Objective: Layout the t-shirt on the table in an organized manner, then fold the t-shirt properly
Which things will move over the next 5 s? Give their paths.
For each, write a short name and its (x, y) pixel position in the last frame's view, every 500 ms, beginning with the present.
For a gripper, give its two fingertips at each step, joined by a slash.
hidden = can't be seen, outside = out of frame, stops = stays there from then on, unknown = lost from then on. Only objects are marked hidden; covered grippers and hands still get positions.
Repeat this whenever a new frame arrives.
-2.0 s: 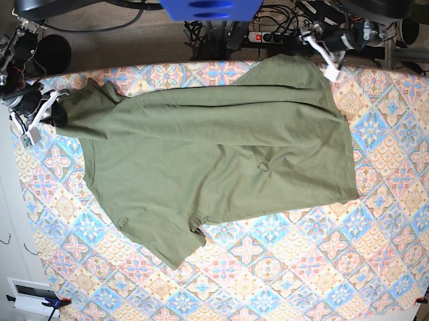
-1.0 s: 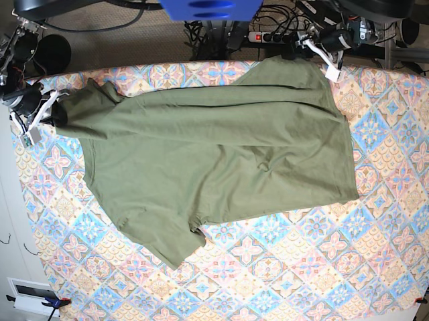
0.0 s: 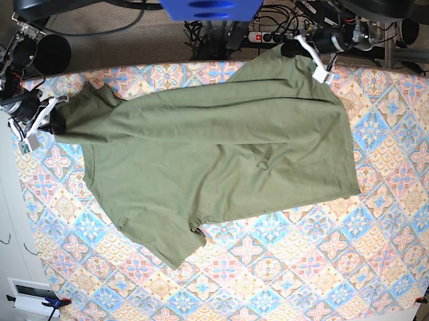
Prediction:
green t-shirt: (216, 149) (215, 152) (214, 154) (214, 147) (213, 142) (214, 157) (215, 173) (217, 194) (220, 233) (225, 271) (227, 226)
robot's left gripper: (284, 47)/(284, 47) (334, 62)/(333, 62) (357, 73)/(357, 73) (353, 64)/(352, 64) (348, 53)/(347, 52) (351, 70)/(350, 70) (381, 133)/(381, 133) (373, 214)/(372, 214) outside (385, 251)/(385, 251) (368, 172)/(367, 172)
robot's right gripper: (63, 122)/(62, 122) (65, 119)/(64, 119) (82, 92)/(81, 93) (80, 84)/(79, 84) (77, 59)/(76, 59) (69, 64)/(68, 65) (57, 137)/(56, 137) (66, 225)/(65, 225) outside (88, 265)/(87, 265) (99, 185)/(98, 185)

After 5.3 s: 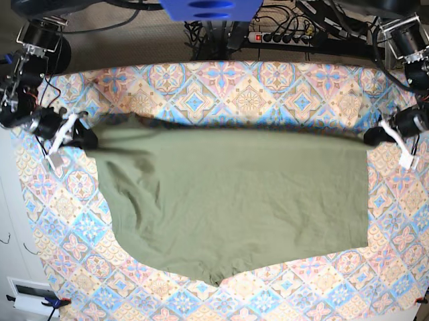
green t-shirt: (229, 198) (222, 167) (221, 163) (219, 163) (219, 166) (219, 170) (220, 173) stops
robot's left gripper: (366, 134)/(365, 134) (368, 107)/(367, 107) (372, 100)/(372, 100) (361, 107)/(361, 107) (357, 113)/(356, 113) (350, 124)/(349, 124) (343, 136)/(342, 136) (343, 135)/(339, 137) (349, 131)/(344, 133) stops
robot's right gripper: (93, 135)/(93, 136) (90, 88)/(89, 88) (93, 78)/(92, 79) (86, 97)/(85, 98) (95, 105)/(94, 106) (94, 123)/(94, 123) (103, 139)/(102, 139) (115, 144)/(111, 144) (98, 120)/(91, 121) (111, 103)/(104, 104) (115, 110)/(108, 110)

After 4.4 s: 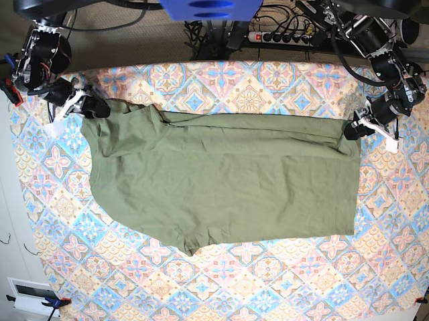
robot's left gripper: (351, 130)/(345, 132) (350, 129)/(345, 131) (350, 129)/(345, 131) (350, 129)/(345, 131) (350, 129)/(345, 131) (350, 129)/(345, 131) (350, 129)/(345, 131) (349, 137)/(345, 139) (357, 140)/(351, 141) (368, 166)/(362, 167) (375, 206)/(365, 211)
robot's right gripper: (110, 108)/(103, 108) (115, 107)/(108, 107) (114, 108)/(107, 108) (109, 110)/(109, 110) (107, 133)/(106, 133) (105, 152)/(104, 152) (100, 136)/(94, 136) (113, 142)/(106, 145) (130, 134)/(125, 134) (120, 157)/(115, 159) (112, 199)/(106, 202)

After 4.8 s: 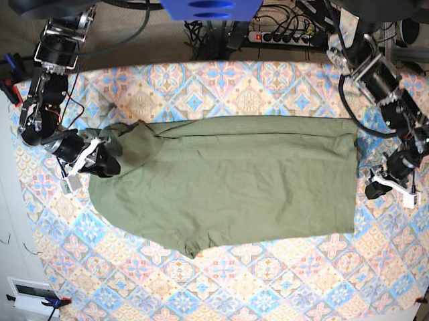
robot's left gripper: (372, 189)/(366, 192) (371, 212)/(360, 220) (365, 219)/(353, 228) (363, 211)/(352, 221) (357, 192)/(345, 201) (378, 133)/(364, 140) (363, 107)/(351, 115) (351, 113)/(341, 123) (343, 115)/(333, 124) (332, 124)/(332, 125) (337, 116)/(336, 117)
robot's right gripper: (119, 166)/(114, 168) (111, 201)/(106, 202) (111, 199)/(106, 200) (111, 199)/(106, 200) (114, 178)/(108, 179) (119, 151)/(113, 153) (121, 133)/(115, 136) (121, 132)/(116, 135) (121, 133)/(116, 136) (121, 132)/(116, 135) (102, 124)/(90, 128)

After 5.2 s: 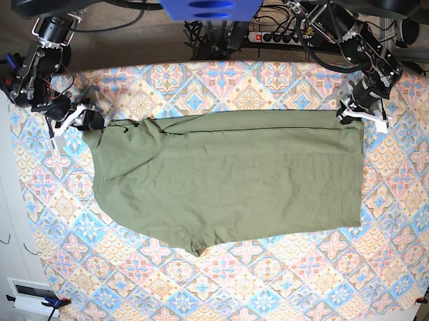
green t-shirt: (225, 175) (225, 175) (225, 175) (225, 172) (227, 158) (227, 143) (225, 134) stops
robot's left gripper: (338, 117)/(338, 117) (338, 117)/(338, 117) (338, 117)/(338, 117) (338, 113)/(338, 113) (352, 97)/(351, 97) (351, 83)/(351, 83) (350, 75)/(350, 75) (350, 71)/(342, 77) (359, 66)/(350, 73) (376, 95)/(364, 101) (389, 160)/(377, 166)
robot's right gripper: (103, 120)/(92, 121) (102, 124)/(92, 123) (98, 130)/(89, 128) (91, 128)/(90, 128) (90, 106)/(89, 106) (90, 86)/(89, 86) (83, 79)/(82, 79) (79, 80)/(72, 79) (73, 79)/(67, 77) (70, 91)/(63, 89) (88, 141)/(78, 142)

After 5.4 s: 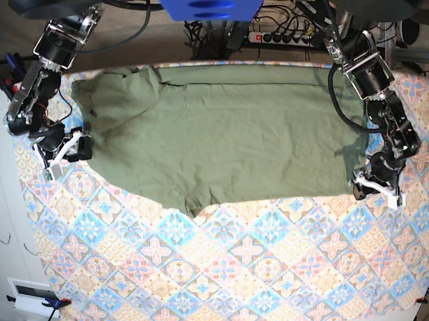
robot's left gripper: (369, 186)/(356, 191) (365, 184)/(352, 190) (365, 179)/(352, 186) (355, 177)/(342, 183) (347, 174)/(346, 174) (348, 173)/(347, 174) (354, 177)/(353, 177) (352, 175)/(351, 175) (352, 175)/(351, 176) (357, 180)/(356, 180) (356, 167)/(355, 167)
robot's right gripper: (91, 149)/(81, 151) (96, 157)/(86, 159) (99, 156)/(89, 158) (99, 156)/(88, 158) (102, 156)/(92, 158) (104, 177)/(93, 179) (118, 185)/(108, 187) (125, 176)/(115, 179) (119, 178)/(118, 178) (95, 183)/(94, 183) (89, 161)/(88, 161)

